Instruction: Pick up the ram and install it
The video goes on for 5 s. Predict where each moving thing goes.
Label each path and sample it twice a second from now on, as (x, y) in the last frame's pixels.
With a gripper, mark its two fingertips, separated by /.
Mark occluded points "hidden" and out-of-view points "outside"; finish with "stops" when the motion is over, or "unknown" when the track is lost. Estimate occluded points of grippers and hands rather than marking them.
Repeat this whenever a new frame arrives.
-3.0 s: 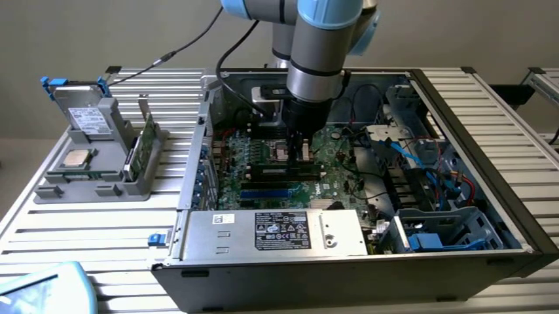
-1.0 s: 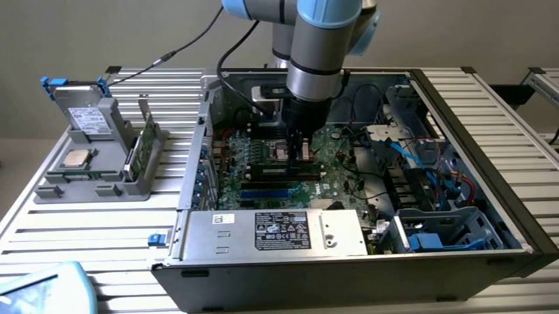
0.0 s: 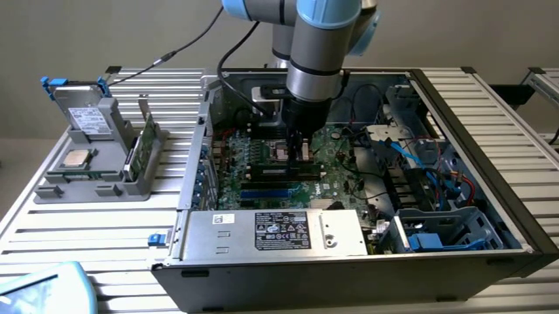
gripper: (291, 172)/(291, 173) (291, 172)/(291, 173) (291, 172)/(291, 173) (291, 172)/(291, 173) (291, 172)/(291, 173) (291, 172)/(291, 174) (290, 169)/(292, 177) (289, 166)/(291, 177) (287, 162)/(289, 173) (286, 157)/(288, 168) (286, 157)/(288, 166)

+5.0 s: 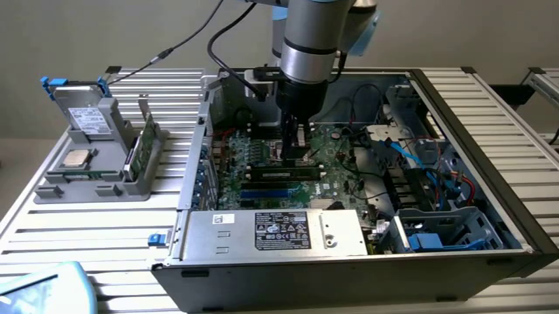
gripper: (286, 157)/(288, 166) (287, 161)/(287, 162) (287, 162)/(287, 162) (287, 162)/(287, 162) (287, 162)/(287, 162) (289, 162)/(289, 162) (297, 161)/(297, 161) (302, 161)/(302, 161) (303, 164)/(303, 164) stops

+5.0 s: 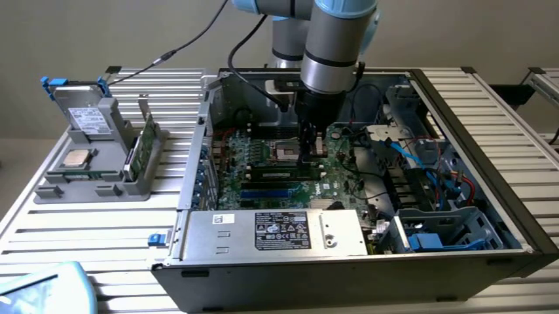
gripper: (303, 168)/(303, 168) (303, 168)/(303, 168) (303, 169)/(303, 169) (303, 165)/(303, 165) (300, 165)/(300, 165) (292, 166)/(292, 166) (285, 166)/(285, 166) (279, 167)/(279, 167) stops

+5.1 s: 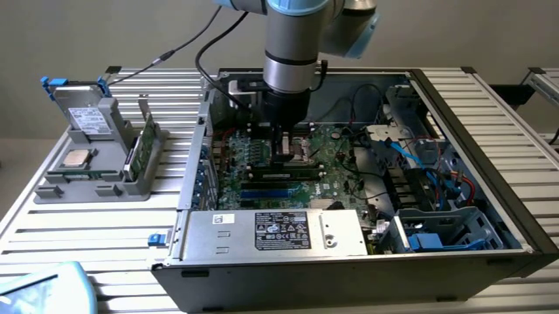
gripper: (276, 167)/(276, 167) (277, 164)/(277, 164) (285, 164)/(285, 164) stops

